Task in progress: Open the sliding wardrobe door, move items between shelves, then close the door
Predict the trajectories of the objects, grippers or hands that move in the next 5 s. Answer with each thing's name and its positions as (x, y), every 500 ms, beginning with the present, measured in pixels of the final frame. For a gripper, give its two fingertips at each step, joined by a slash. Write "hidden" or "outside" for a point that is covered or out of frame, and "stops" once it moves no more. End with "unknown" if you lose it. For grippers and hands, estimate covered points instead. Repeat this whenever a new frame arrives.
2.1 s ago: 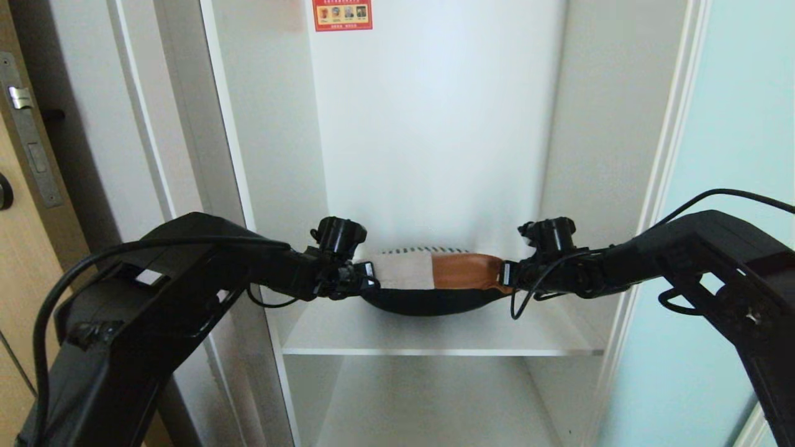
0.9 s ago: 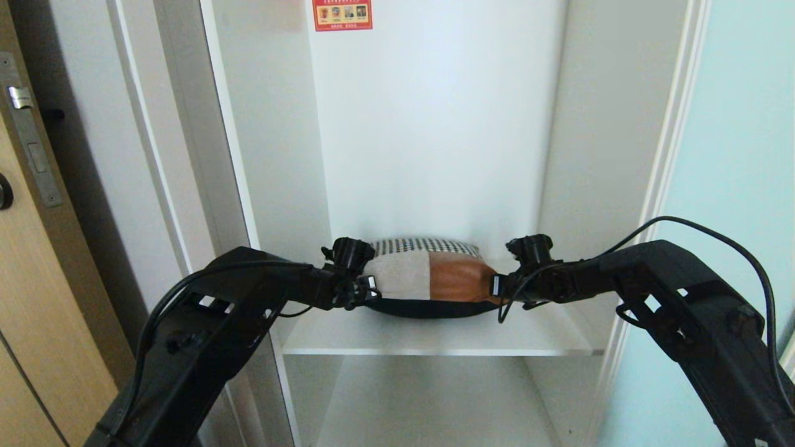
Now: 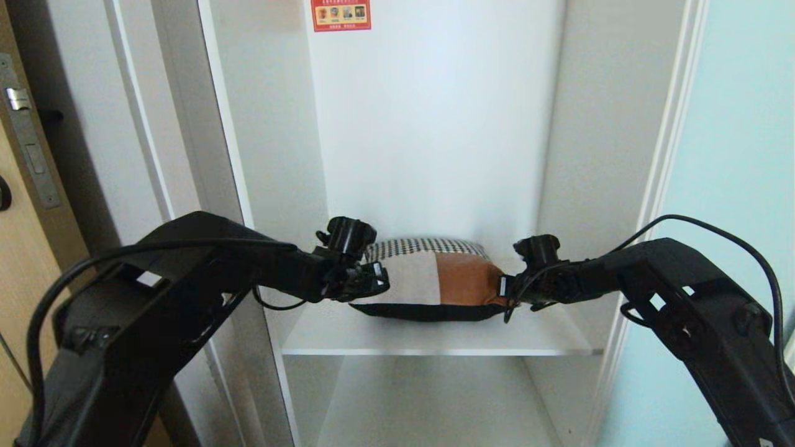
robot's left gripper: (342, 283)/(377, 273) (340, 278)/(382, 266) (333, 270)/(379, 257) (287, 244)/(342, 229) (186, 258)/(263, 242) (32, 330)/(140, 298) outside/(9, 378) outside outside stops
robot's right gripper: (506, 285)/(514, 287) (497, 275)/(523, 282) (512, 269)/(539, 277) (566, 261)/(567, 262) (663, 301)/(664, 301) outside outside outside outside outside outside

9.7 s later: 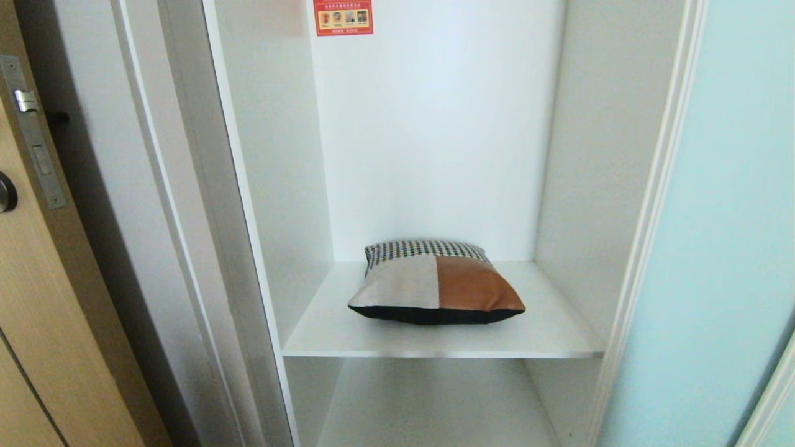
patchwork cushion: (435, 282) (422, 283) (384, 284) (349, 285) (329, 286) (329, 286) (329, 286) (329, 286) (334, 276) (340, 263) (343, 257)
light blue sliding wardrobe door: (775, 410) (772, 399) (760, 361) (747, 310) (739, 273) (739, 273) (739, 273) (739, 273) (729, 262) (715, 248) (708, 243)

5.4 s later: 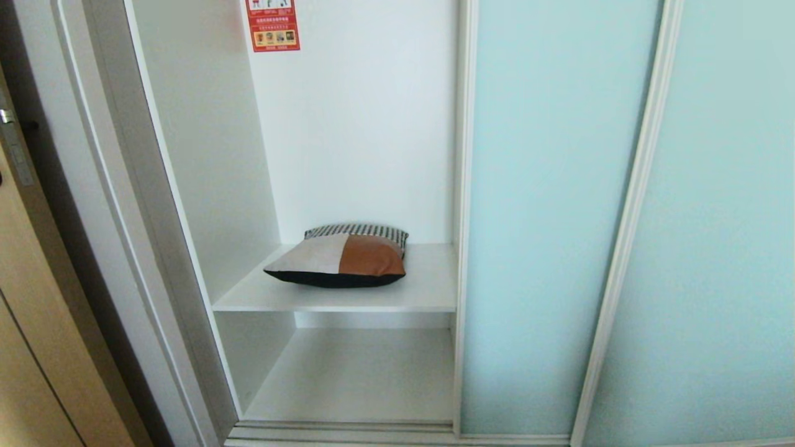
robot's right gripper: outside outside (758, 202)/(759, 203) (710, 174)/(711, 175) (717, 174)/(718, 175) (717, 164)/(718, 165) (685, 172)/(685, 173) (665, 181)/(666, 181) (668, 183)/(668, 184) (665, 192)/(665, 193) (657, 190)/(657, 190)

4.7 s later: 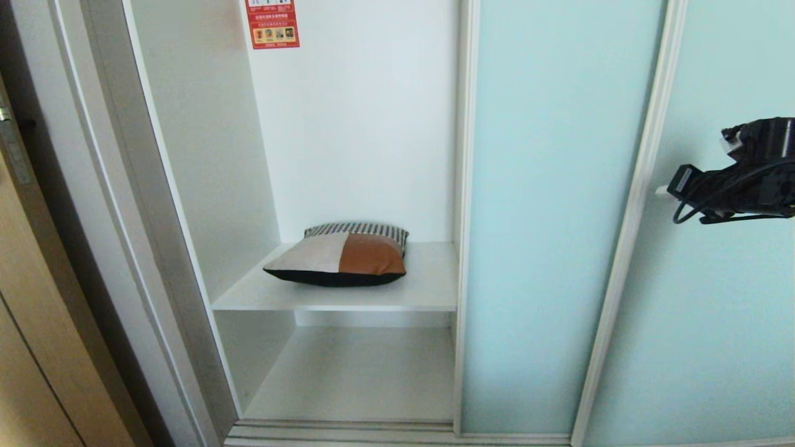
light blue sliding wardrobe door: (708, 243) (708, 243) (708, 243) (700, 241) (691, 239) (679, 236) (652, 229) (625, 222) (604, 217) (583, 213) (566, 211)
robot's right gripper: (662, 191)/(663, 191) (654, 191)/(655, 192) (652, 196)/(653, 196) (652, 199)/(653, 200) (628, 208)/(629, 208) (595, 213)/(596, 213) (544, 220)/(544, 221) (504, 219)/(505, 219) (474, 219)/(475, 219) (469, 224)/(470, 224) (502, 208)/(503, 208)

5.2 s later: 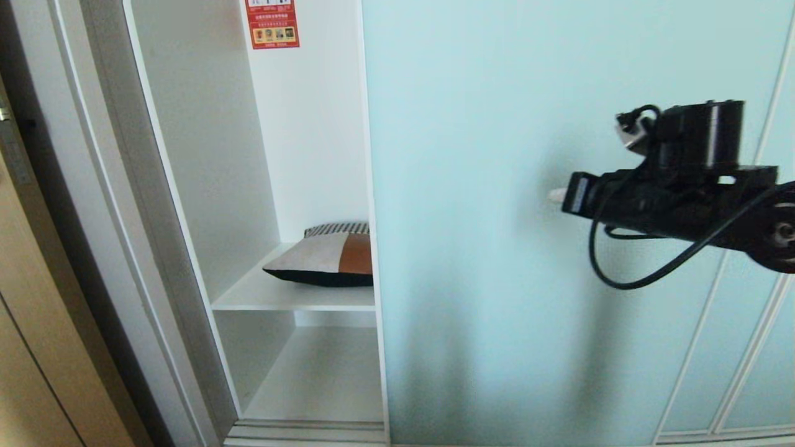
robot's right gripper: (560, 190)/(561, 190) (770, 169)/(771, 170) outside (778, 211)/(779, 212) (753, 210)/(754, 210) (763, 216)/(764, 217) (755, 223)/(756, 224) (746, 231)/(747, 231) (738, 235)/(738, 236) (732, 236)/(733, 236) (721, 237)/(722, 238)

